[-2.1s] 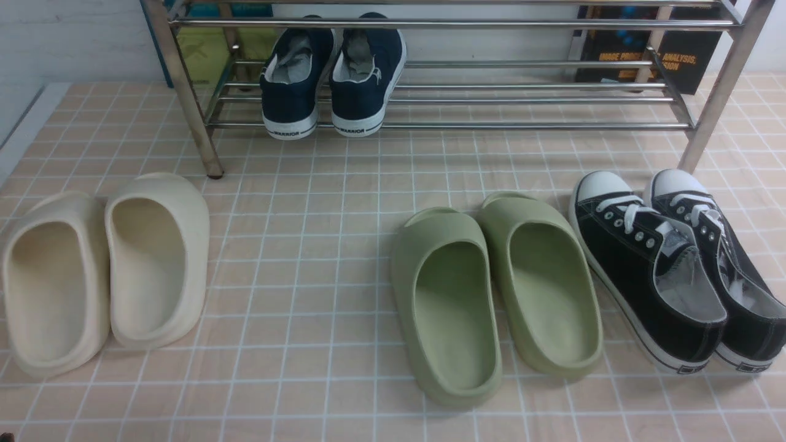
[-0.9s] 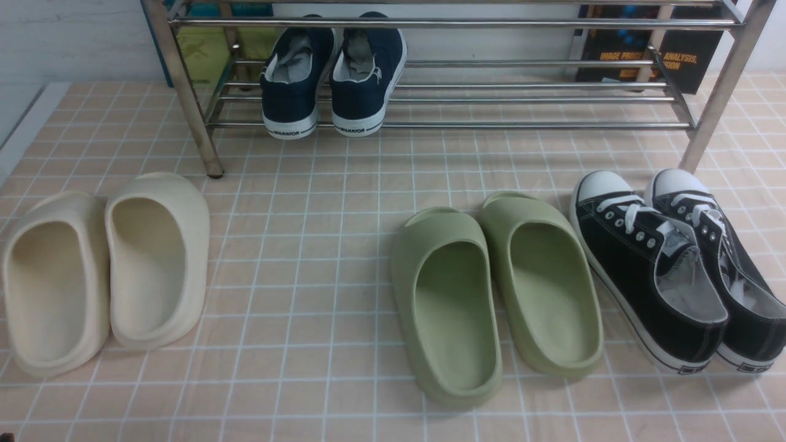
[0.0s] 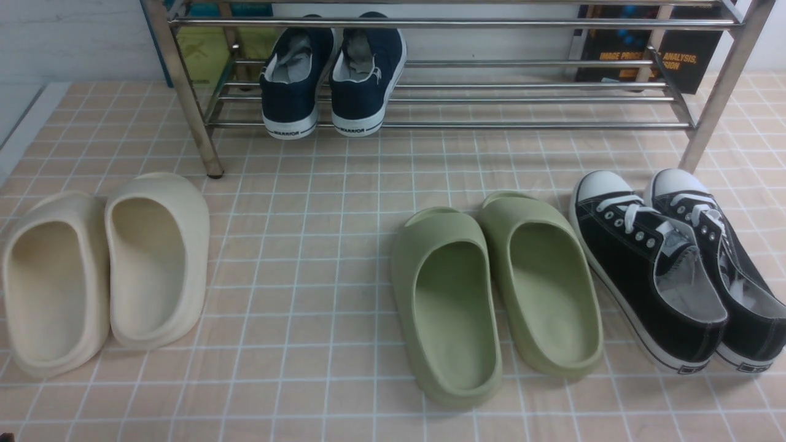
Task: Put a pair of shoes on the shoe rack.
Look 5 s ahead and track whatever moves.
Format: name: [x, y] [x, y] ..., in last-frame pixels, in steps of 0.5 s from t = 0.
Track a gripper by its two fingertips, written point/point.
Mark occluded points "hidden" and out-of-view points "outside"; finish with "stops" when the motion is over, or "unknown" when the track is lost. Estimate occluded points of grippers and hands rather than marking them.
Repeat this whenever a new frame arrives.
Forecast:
black canvas sneaker with white laces: [647, 270] [647, 270] [647, 270] [647, 270] [647, 270] [647, 270] [647, 270] [647, 259] [629, 158] [589, 128] [549, 98]
robot's right gripper: outside outside outside outside outside [705, 279]/[727, 267] [645, 332]/[677, 314] [658, 309]/[660, 308] [636, 186]/[637, 185] [571, 138]/[572, 137] [537, 99]/[538, 98]

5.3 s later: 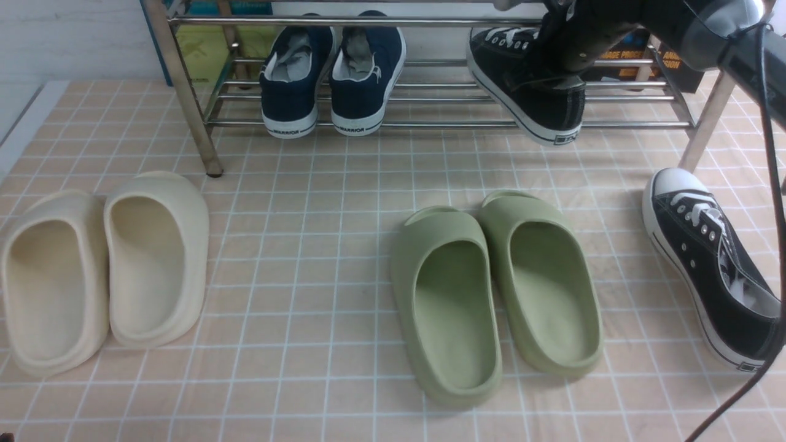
black canvas sneaker with white laces: [716, 269] [716, 269] [716, 269] [718, 242] [719, 216] [721, 189] [662, 124] [615, 91] [593, 77] stops
robot's right gripper: [530, 84]/[542, 77] [560, 75]/[596, 60] [688, 232]/[726, 217] [721, 313]/[763, 303] [698, 322]/[721, 315] [714, 233]/[716, 233] [653, 161]/[654, 161] [609, 127]/[611, 126] [587, 106]/[590, 105] [606, 102]/[642, 89] [720, 78]/[730, 75]

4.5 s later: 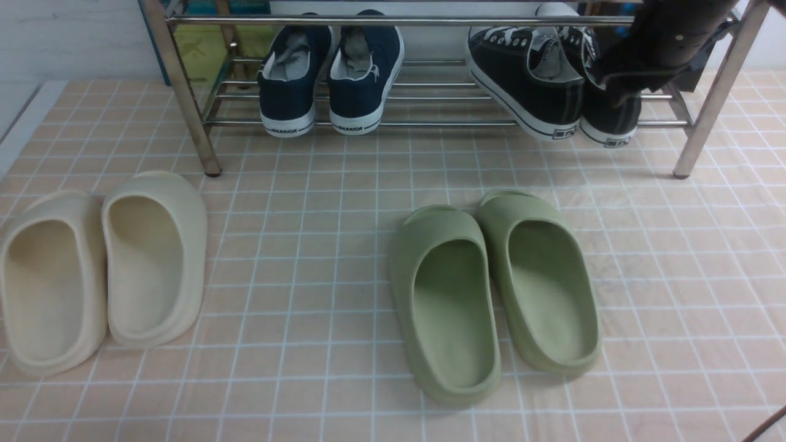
robot's right gripper: [606, 102]/[642, 89] [720, 78]/[730, 75] outside outside outside outside outside outside stops

